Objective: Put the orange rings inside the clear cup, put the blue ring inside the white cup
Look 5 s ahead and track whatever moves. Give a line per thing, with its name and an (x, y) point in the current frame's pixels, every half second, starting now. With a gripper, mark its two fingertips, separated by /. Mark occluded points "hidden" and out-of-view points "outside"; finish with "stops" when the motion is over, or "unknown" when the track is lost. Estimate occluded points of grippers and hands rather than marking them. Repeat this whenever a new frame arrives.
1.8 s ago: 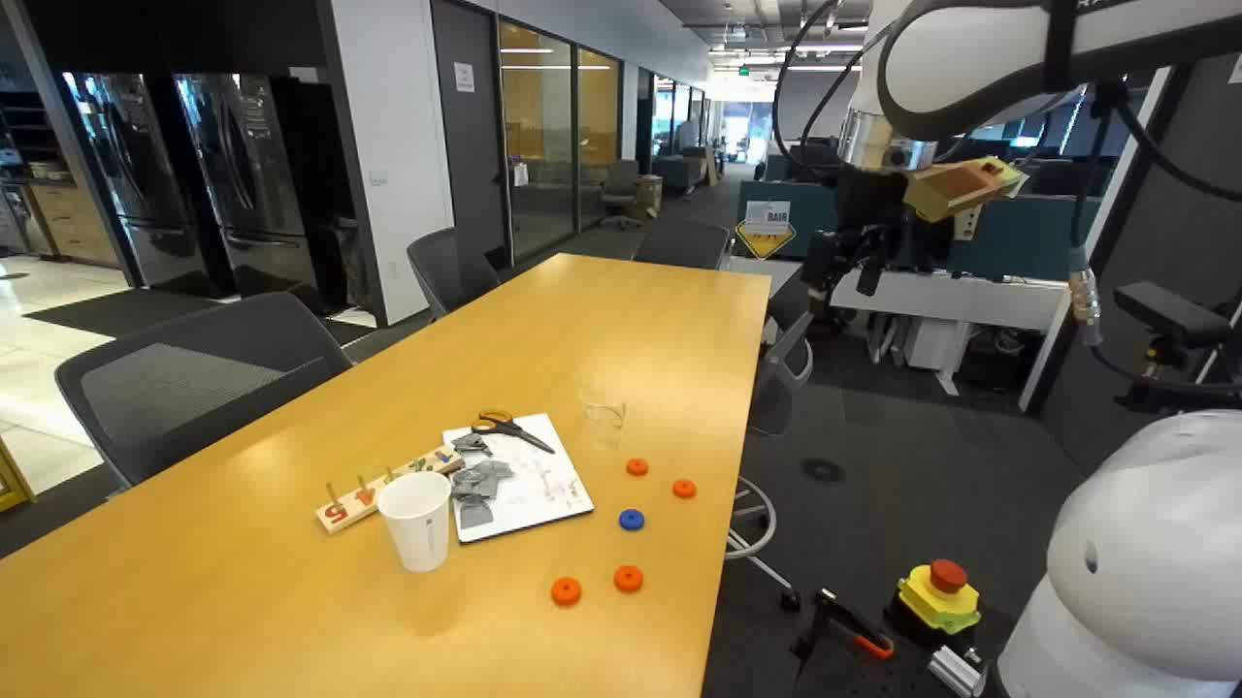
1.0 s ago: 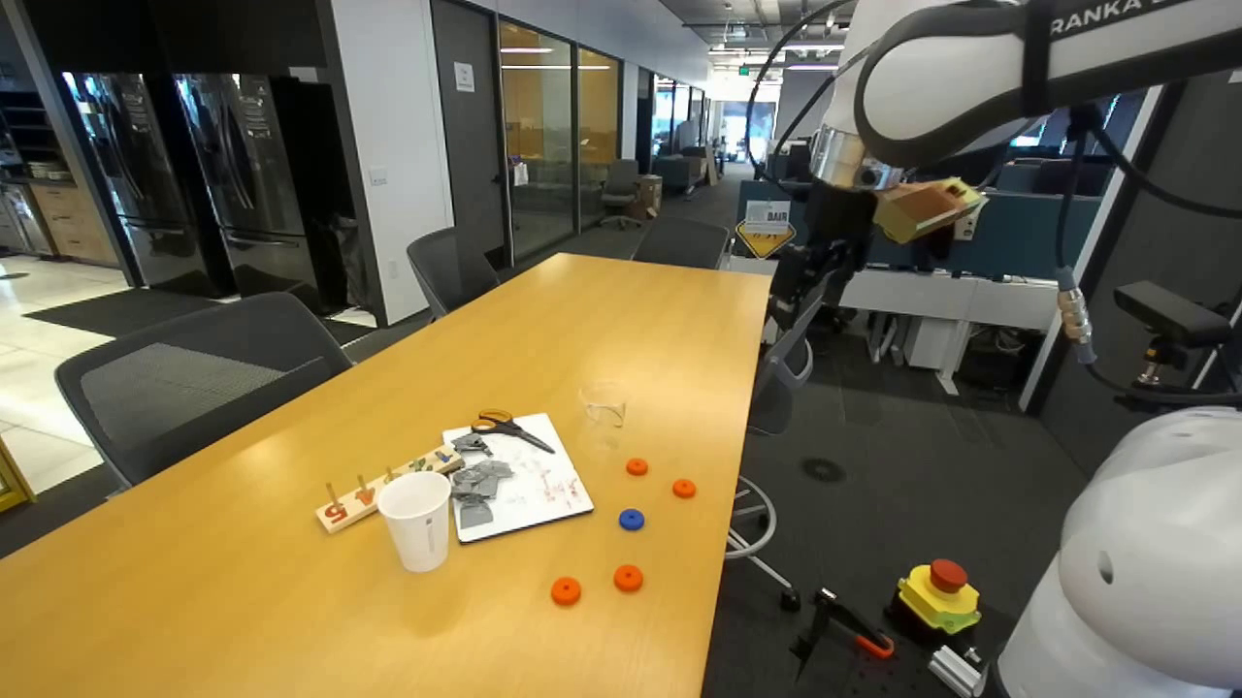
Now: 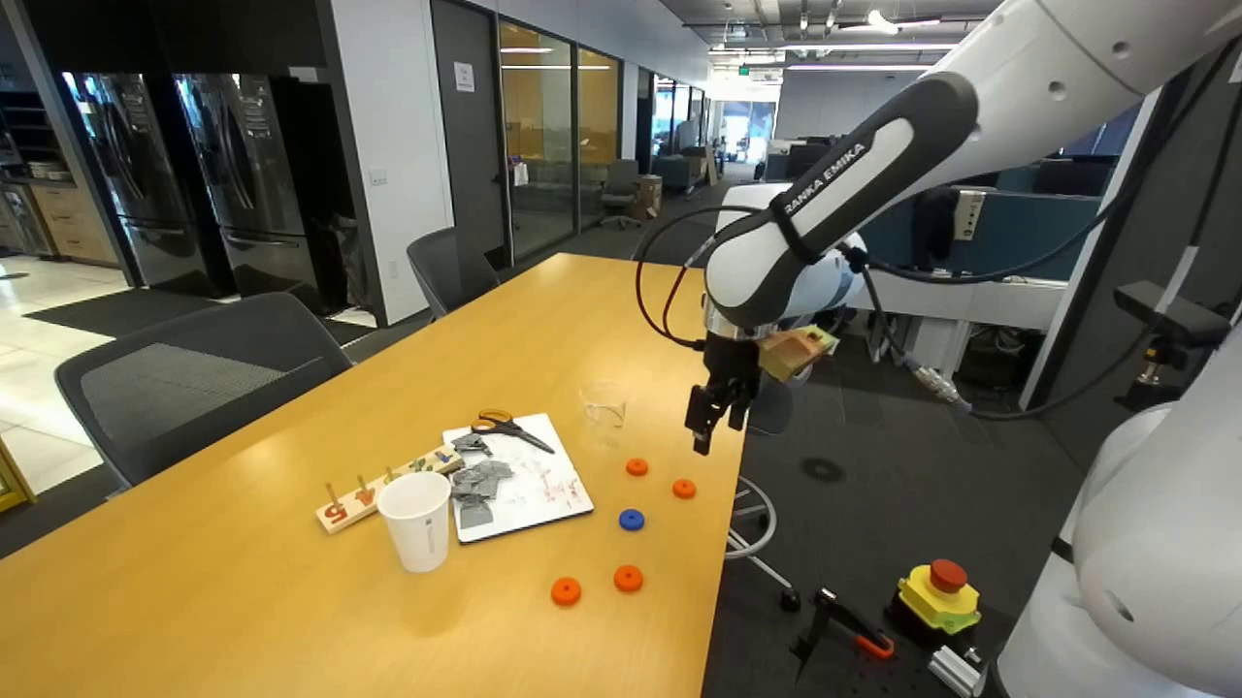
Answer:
orange ring: (683, 489) (683, 489) (683, 489) (683, 488) (682, 485) (680, 482) (676, 469) (651, 404) (627, 375) (614, 384) (603, 394)
gripper: (735, 427)/(704, 451) (710, 446)/(680, 468) (705, 458)/(676, 481) (705, 467)/(678, 491) (702, 473)/(675, 496) (694, 484)/(680, 497) (684, 468)/(672, 478) (661, 394)/(648, 404) (636, 371)/(622, 381) (620, 384)/(606, 393) (614, 387)/(597, 397)

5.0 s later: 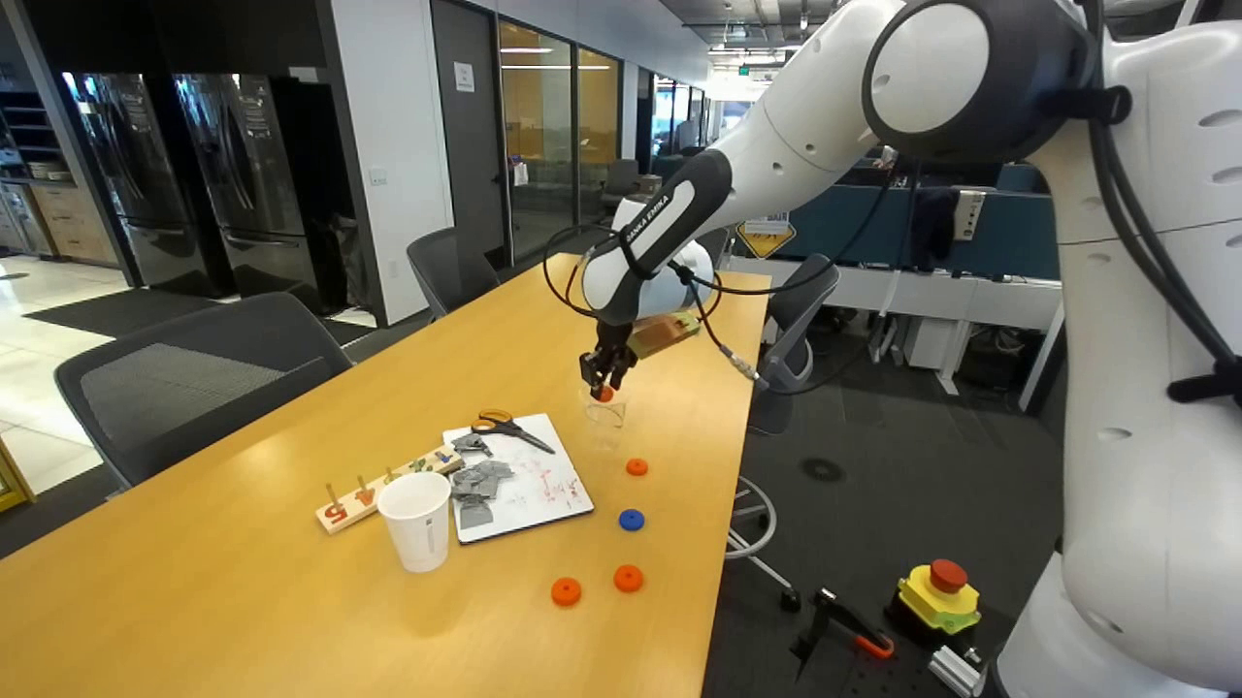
orange ring: (603, 394) (609, 436) stops
orange ring: (637, 467) (637, 467) (637, 467) (637, 467) (637, 467) (637, 467) (637, 467) (638, 467) (643, 467) (646, 458) (638, 429)
gripper: (614, 387)/(597, 397) (626, 368)/(592, 385) (661, 386)/(626, 405) (667, 438)/(634, 460) (661, 456)/(627, 478) (655, 452)/(620, 472) (656, 453)/(619, 471) (657, 458)/(627, 473) (651, 467)/(636, 475) (670, 457)/(654, 466) (668, 399)/(652, 409)

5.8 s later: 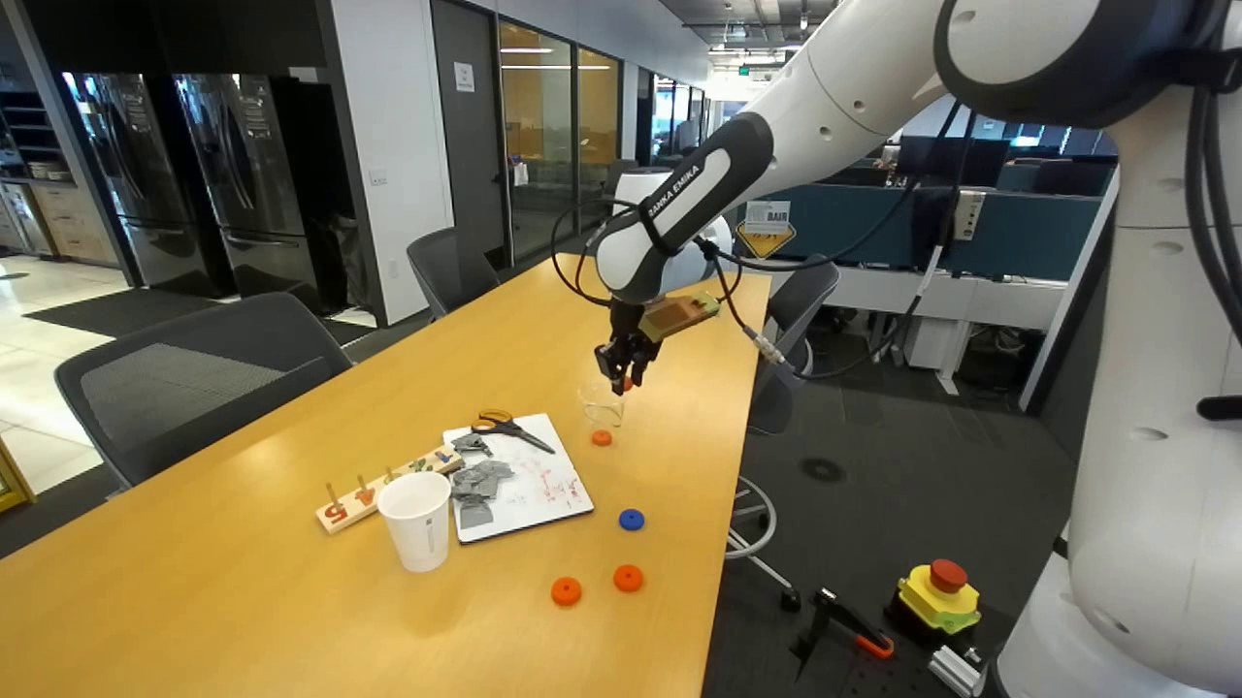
orange ring: (625, 384) (613, 391) (609, 434) stops
gripper: (636, 384)/(620, 392) (624, 389)/(608, 397) (630, 379)/(599, 395) (643, 382)/(606, 400) (663, 444)/(623, 467) (661, 481)/(617, 503) (664, 501)/(619, 524) (661, 514)/(617, 539) (660, 511)/(615, 535) (655, 509)/(612, 531) (641, 510)/(621, 520)

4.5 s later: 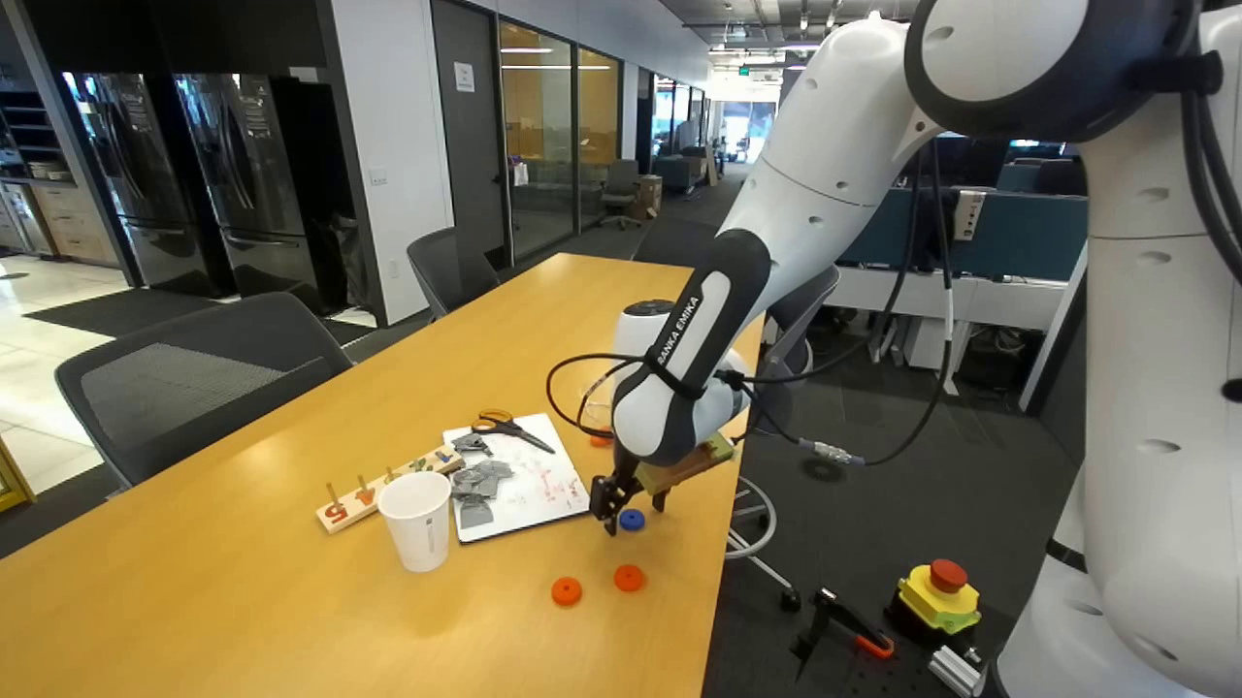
blue ring: (631, 520) (633, 518) (624, 489) (566, 463) (500, 467) (459, 474) (434, 478) (417, 481) hidden hidden hidden
gripper: (656, 508)/(612, 531) (641, 511)/(620, 521) (645, 491)/(625, 502) (572, 451)/(550, 460) (505, 461)/(481, 472) (465, 469)/(439, 481) (438, 474)/(413, 484) (423, 476)/(397, 486) (447, 456)/(403, 477) (488, 444)/(442, 475) (556, 463)/(522, 505)

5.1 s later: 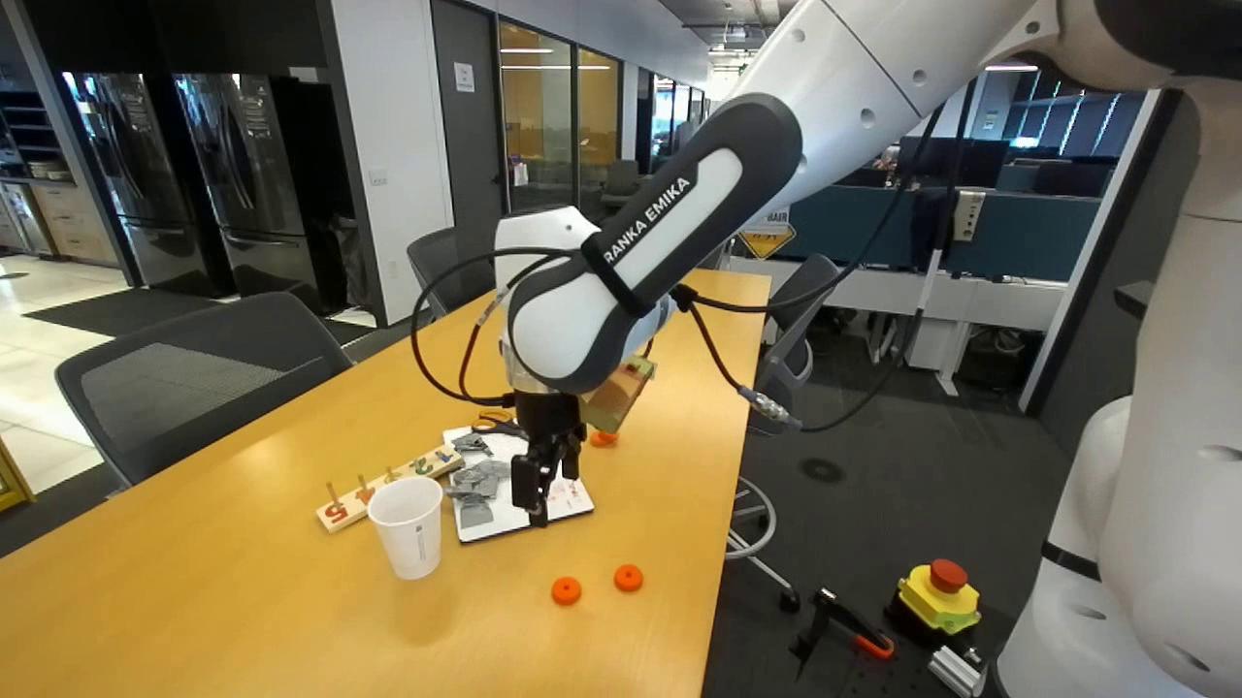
orange ring: (567, 591) (567, 591) (567, 591) (567, 591) (567, 591) (568, 586) (571, 572) (580, 456) (597, 404) (608, 376) (605, 404)
gripper: (570, 478)/(542, 522) (586, 526)/(566, 575) (584, 548)/(567, 600) (582, 555)/(569, 610) (577, 561)/(564, 617) (569, 576)/(561, 610) (572, 560)/(565, 584) (584, 447)/(571, 462) (607, 377)/(592, 387) (617, 372)/(601, 381) (616, 382)/(600, 390)

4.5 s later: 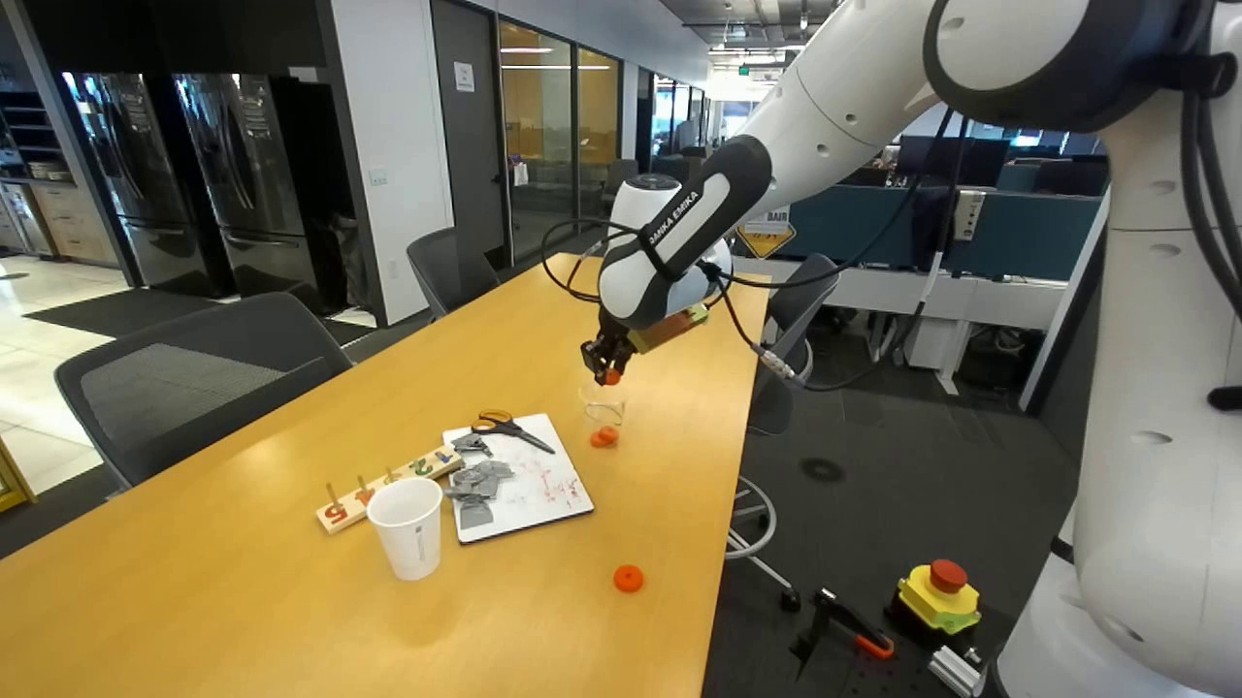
orange ring: (607, 376) (605, 406) (603, 432) (603, 432) (603, 432) (603, 432) (603, 432) (603, 432) (603, 432) hidden hidden
orange ring: (629, 578) (629, 578) (629, 578) (629, 578) (629, 578) (629, 578) (629, 578) (629, 578) (625, 566) (617, 535) (608, 505)
gripper: (617, 372)/(601, 382) (616, 382)/(600, 391) (626, 377)/(596, 392) (644, 379)/(606, 399) (673, 438)/(637, 469) (667, 510)/(636, 552) (660, 546)/(630, 592) (652, 557)/(621, 603) (644, 559)/(613, 604) (637, 570)/(620, 594) (631, 542)/(616, 560)

